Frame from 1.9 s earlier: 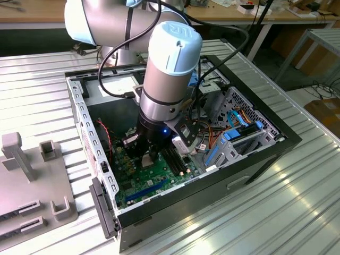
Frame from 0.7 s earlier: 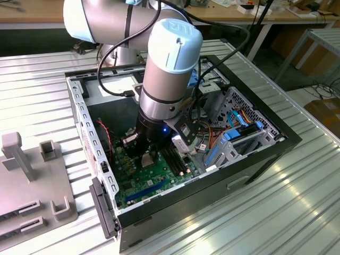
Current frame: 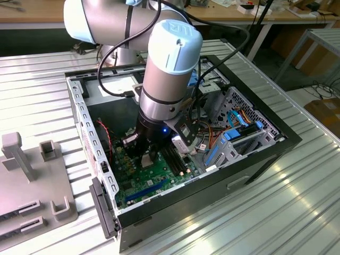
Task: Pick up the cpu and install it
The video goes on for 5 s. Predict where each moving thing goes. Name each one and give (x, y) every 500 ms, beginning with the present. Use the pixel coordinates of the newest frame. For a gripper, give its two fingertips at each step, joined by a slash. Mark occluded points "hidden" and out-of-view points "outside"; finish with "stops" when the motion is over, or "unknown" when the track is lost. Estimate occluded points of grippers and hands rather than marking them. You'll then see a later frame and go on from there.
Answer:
gripper: (152, 157)/(139, 162) (152, 156)/(139, 161) (152, 155)/(139, 160) (152, 156)/(141, 159) (151, 156)/(143, 158) (147, 155)/(147, 155) (147, 155)/(147, 156) (147, 155)/(147, 156) (147, 155)/(147, 156) (149, 155)/(149, 155) (151, 148)/(151, 148)

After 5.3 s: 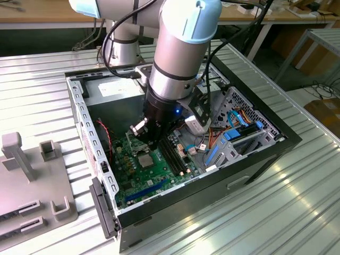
gripper: (152, 148)/(152, 148) (153, 148)/(153, 148) (153, 148)/(153, 148) (158, 146)/(158, 146) (159, 144)/(159, 144) (160, 144)/(160, 144) (161, 144)/(161, 145) (161, 145)/(161, 145) (162, 144)/(162, 145) stops

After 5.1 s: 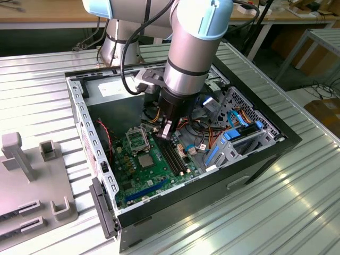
gripper: (165, 144)/(165, 144) (165, 144)/(165, 144) (165, 144)/(165, 144) (165, 144)/(165, 144) (167, 143)/(166, 143) (165, 139)/(165, 139) (162, 133)/(162, 133) (160, 130)/(160, 131) (158, 129)/(158, 130) (157, 129)/(157, 129) (154, 127)/(154, 127)

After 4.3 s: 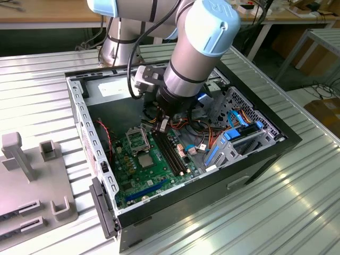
gripper: (157, 129)/(157, 130) (155, 127)/(155, 127) (154, 127)/(154, 127) (153, 128)/(153, 128) (153, 129)/(153, 129) (153, 129)/(153, 130) (152, 130)/(152, 130) (151, 130)/(151, 130) stops

